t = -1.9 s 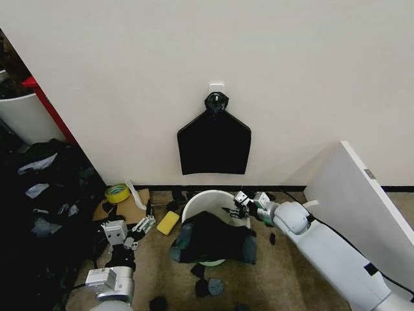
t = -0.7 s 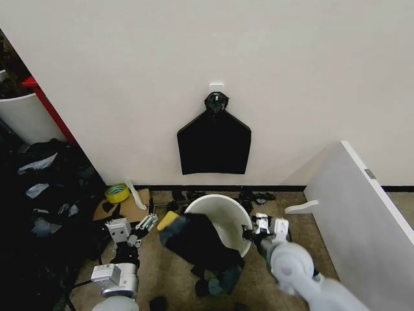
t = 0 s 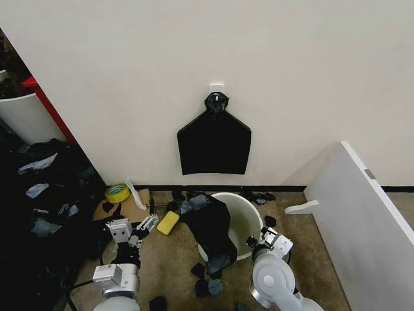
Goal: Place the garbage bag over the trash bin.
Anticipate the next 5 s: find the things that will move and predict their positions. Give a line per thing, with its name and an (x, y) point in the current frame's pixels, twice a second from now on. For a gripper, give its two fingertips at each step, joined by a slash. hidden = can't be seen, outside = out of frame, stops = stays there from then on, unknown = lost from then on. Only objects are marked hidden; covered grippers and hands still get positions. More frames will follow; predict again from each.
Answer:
black garbage bag: (210, 232) (209, 235) (209, 236) (209, 235) (210, 233) (211, 232) (210, 233) (208, 236) (208, 233) (209, 223) (211, 213)
white trash bin: (228, 227) (226, 228) (224, 229) (224, 230) (223, 230) (224, 230) (224, 230) (224, 231) (221, 230) (217, 226) (213, 222)
robot's left gripper: (122, 206)/(152, 201) (125, 209)/(155, 205) (127, 214)/(156, 211) (138, 229)/(165, 225) (159, 237)/(183, 232) (189, 239)/(213, 235) (189, 238)/(212, 234) (200, 238)/(214, 235) (191, 236)/(192, 236) (181, 224)/(181, 224) (181, 212)/(182, 212)
robot's right gripper: (255, 238)/(254, 237) (266, 210)/(252, 204) (234, 212)/(212, 218) (221, 217)/(211, 222) (219, 218)/(219, 218) (230, 213)/(230, 213) (224, 215)/(224, 215) (224, 216)/(224, 216) (231, 209)/(231, 209) (242, 207)/(242, 207) (254, 216)/(253, 216)

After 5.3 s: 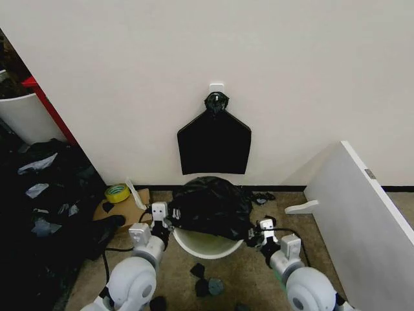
black garbage bag: (212, 207) (210, 203) (209, 200) (208, 200) (205, 198) (208, 199) (209, 198) (207, 203) (206, 203) (206, 198) (207, 199)
white trash bin: (210, 220) (207, 212) (206, 208) (205, 207) (202, 205) (206, 207) (206, 207) (206, 205) (205, 202) stops
robot's left gripper: (179, 200)/(179, 200) (181, 196)/(182, 196) (178, 195)/(178, 195) (173, 193)/(174, 193) (172, 193)/(172, 193) (175, 195)/(175, 194) (175, 195)/(176, 195) (173, 192)/(174, 191) stops
robot's right gripper: (241, 223)/(241, 223) (234, 219)/(231, 221) (254, 206)/(238, 215) (270, 215)/(245, 217) (242, 211)/(220, 222) (228, 218)/(218, 223) (223, 221)/(223, 221) (202, 253)/(202, 253) (217, 243)/(217, 243) (229, 234)/(228, 234) (230, 256)/(228, 275)

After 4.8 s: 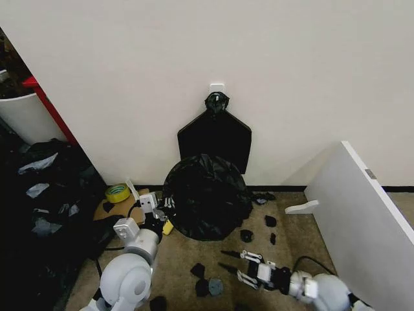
black garbage bag: (206, 198) (209, 201) (213, 203) (221, 213) (225, 222) (230, 225) (230, 227) (232, 230) stops
white trash bin: (206, 200) (209, 202) (213, 203) (222, 209) (226, 216) (231, 219) (229, 222) (231, 225) stops
robot's left gripper: (172, 190)/(173, 189) (177, 194)/(177, 194) (180, 193)/(181, 193) (187, 200)/(188, 200) (194, 207)/(194, 207) (197, 211)/(197, 211) (196, 210)/(196, 210) (199, 214)/(199, 215) (199, 217)/(200, 217) (196, 217)/(197, 217) (195, 216)/(195, 216)
robot's right gripper: (224, 255)/(222, 264) (228, 213)/(217, 240) (225, 198)/(215, 202) (223, 203)/(223, 203) (226, 203)/(226, 203) (236, 191)/(236, 191) (220, 210)/(220, 210) (223, 217)/(223, 217) (234, 204)/(234, 204) (216, 224)/(216, 224) (227, 229)/(227, 229)

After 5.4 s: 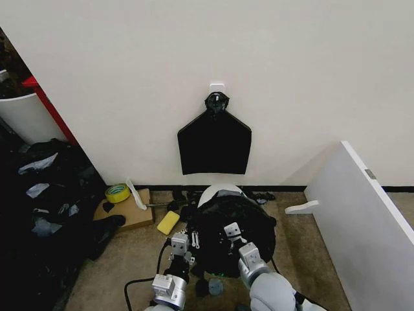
robot's right gripper: (223, 221)/(223, 221) (217, 230)/(217, 230) (222, 217)/(222, 217) (214, 220)/(214, 220) (227, 218)/(227, 218) (214, 238)/(213, 238) (212, 214)/(211, 214) (219, 215)/(219, 215) (204, 204)/(204, 204) (224, 200)/(224, 200) (225, 207)/(225, 207)

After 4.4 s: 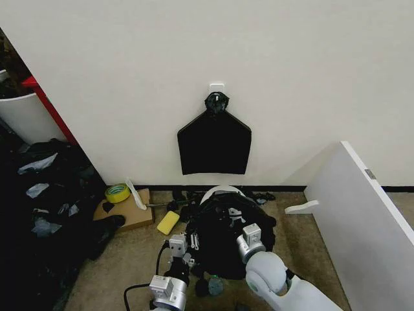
black garbage bag: (230, 235) (230, 235) (232, 234) (231, 231) (222, 219) (219, 210) (219, 209) (226, 217) (230, 217) stops
white trash bin: (230, 229) (231, 230) (232, 230) (232, 227) (224, 217) (220, 210) (220, 209) (228, 217) (232, 217) stops
robot's left gripper: (198, 221)/(198, 221) (198, 220)/(199, 220) (200, 219)/(200, 219) (198, 218)/(199, 218) (190, 209)/(191, 209) (190, 206)/(191, 206) (190, 207)/(191, 207) (195, 209)/(196, 208) stops
robot's right gripper: (219, 198)/(219, 198) (227, 208)/(227, 208) (213, 209)/(213, 209) (228, 214)/(228, 214) (194, 209)/(191, 212) (217, 201)/(201, 216) (239, 196)/(213, 213) (223, 208)/(208, 214) (221, 222)/(219, 223) (225, 220)/(225, 220) (223, 216)/(223, 216)

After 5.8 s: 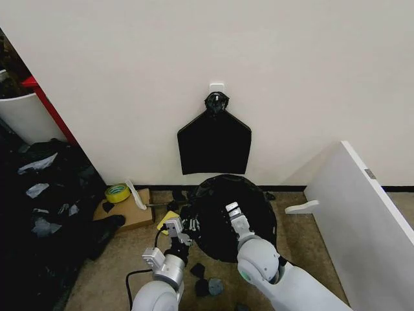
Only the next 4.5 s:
black garbage bag: (232, 218) (233, 220) (234, 223) (232, 222) (227, 217) (219, 216) (221, 229) (222, 230) (224, 232) (228, 235)
white trash bin: (234, 218) (234, 220) (235, 223) (234, 222) (229, 217) (220, 214) (223, 218) (223, 218) (225, 221) (231, 224)
robot's left gripper: (198, 208)/(199, 208) (199, 209)/(199, 209) (199, 210)/(200, 210) (199, 210)/(200, 210) (196, 207)/(196, 207) (187, 204)/(187, 204) (192, 210)/(192, 210) (196, 211)/(196, 212) (199, 212)/(199, 212) (200, 212)/(201, 213)
robot's right gripper: (233, 208)/(233, 208) (239, 205)/(239, 205) (231, 199)/(231, 199) (237, 201)/(237, 201) (210, 197)/(201, 202) (211, 194)/(189, 222) (241, 165)/(225, 190) (242, 176)/(229, 201) (242, 173)/(229, 198) (252, 179)/(245, 205)

